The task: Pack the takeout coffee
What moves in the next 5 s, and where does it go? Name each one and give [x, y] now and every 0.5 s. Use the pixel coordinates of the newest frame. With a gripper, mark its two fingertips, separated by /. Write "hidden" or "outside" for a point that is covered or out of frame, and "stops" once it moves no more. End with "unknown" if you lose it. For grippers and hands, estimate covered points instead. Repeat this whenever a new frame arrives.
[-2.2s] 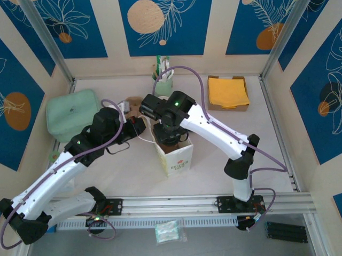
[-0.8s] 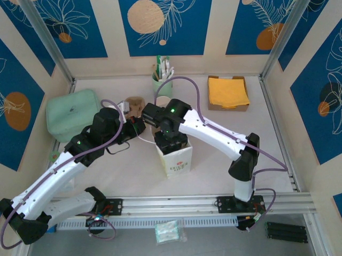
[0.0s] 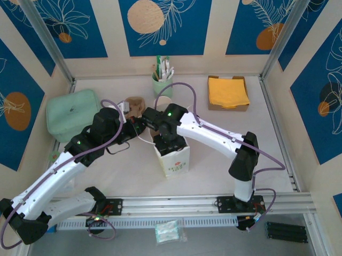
robot's right gripper: [164, 151]/[177, 146] [164, 151]/[177, 146] [165, 152]/[179, 148] [165, 153]/[179, 148] [167, 154]/[180, 149] [167, 155]/[180, 150] [169, 158]/[182, 154] stops

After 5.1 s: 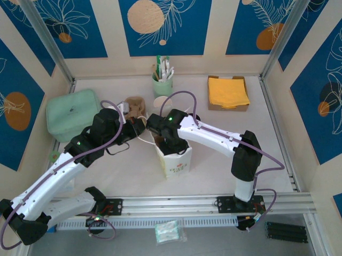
robot's right gripper: [169, 158]/[182, 154] [170, 159]/[182, 154] [170, 159]/[182, 154] [170, 159]/[182, 155] [170, 159]/[182, 155] [170, 159]/[182, 155] [169, 159]/[183, 155] [167, 159]/[183, 154] [167, 158]/[184, 153] [166, 157]/[184, 151] [163, 155]/[182, 148]

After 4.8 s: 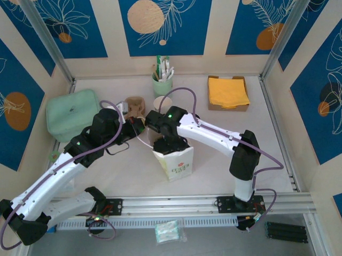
white paper bag: [171, 145] [170, 144] [171, 143] [172, 142] [173, 141] [174, 139] stops
brown pulp cup carrier: [170, 148] [170, 147] [171, 147] [172, 146] [172, 145] [173, 144] stops
robot's right gripper: [164, 156]/[183, 149] [163, 154]/[182, 148] [163, 154]/[184, 148] [162, 153]/[182, 147] [164, 152]/[184, 147] [164, 147]/[184, 143] [165, 145]/[186, 142] [167, 142]/[187, 141] [162, 142]/[183, 139] [163, 144]/[183, 138] [161, 137]/[182, 134]

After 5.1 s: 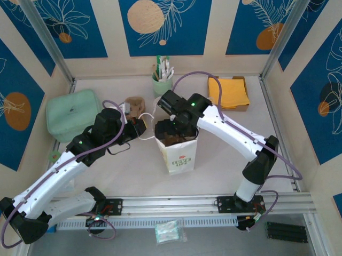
white paper bag: [176, 138] [175, 143] [174, 144] [172, 144] stops
brown pulp cup carrier: [175, 143] [172, 147] [171, 148] [170, 149] [172, 149] hidden hidden hidden [173, 149] stops
robot's left gripper: [146, 125]/[146, 124] [146, 125]/[146, 125] [145, 125]/[145, 125] [143, 128]/[144, 128] [143, 128]/[143, 128] [143, 128]/[143, 128] [140, 128]/[142, 128] [134, 127]/[142, 124] [125, 122]/[141, 118] [120, 104]/[138, 99] [127, 94]/[144, 87]
robot's right gripper: [162, 136]/[184, 133] [162, 139]/[183, 136] [161, 138]/[182, 135] [160, 140]/[179, 135] [161, 145]/[179, 139] [160, 152]/[179, 145] [159, 155]/[178, 147] [160, 155]/[179, 147] [160, 136]/[179, 131] [178, 95]/[193, 98] [186, 79]/[195, 83]

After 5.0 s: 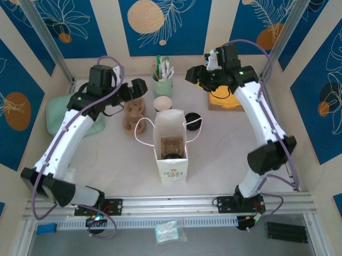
white wrapped straw: [168, 78] [168, 78] [168, 78] [167, 78] [167, 79] [168, 78] [170, 73] [174, 65] [176, 75] [177, 96] [170, 125]
robot's left gripper: [127, 94]/[144, 87] [133, 91]/[149, 84] [135, 92]/[150, 84] [135, 92]/[150, 85] [136, 93]/[151, 85] [136, 93]/[151, 85] [136, 91]/[151, 84] [136, 91]/[151, 84] [133, 91]/[148, 83] [128, 98]/[144, 93] [134, 103]/[149, 99]
robot's right gripper: [186, 79]/[195, 83] [176, 77]/[181, 80] [172, 75]/[177, 78] [171, 74]/[175, 77] [172, 72]/[172, 72] [174, 74]/[174, 74] [177, 64]/[177, 64] [183, 56]/[183, 56] [193, 52]/[193, 52] [192, 89]/[193, 89] [180, 114]/[181, 114]

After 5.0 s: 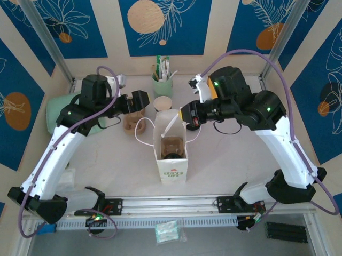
white wrapped straw: [170, 125] [165, 139] [162, 142] [163, 139] stops
robot's left gripper: [134, 103]/[149, 99] [135, 106]/[150, 101] [135, 106]/[151, 102] [136, 107]/[151, 102] [136, 106]/[152, 102] [147, 93]/[164, 91] [166, 81]/[185, 82] [178, 79]/[196, 80] [189, 80]/[205, 79] stops
robot's right gripper: [181, 114]/[181, 114] [171, 126]/[171, 126] [164, 132]/[164, 132] [159, 129]/[166, 127] [164, 114]/[175, 111] [204, 98]/[213, 102] [223, 102]/[229, 111] [228, 107]/[231, 116] [228, 106]/[229, 113] [227, 103]/[228, 109] [226, 103]/[227, 107]

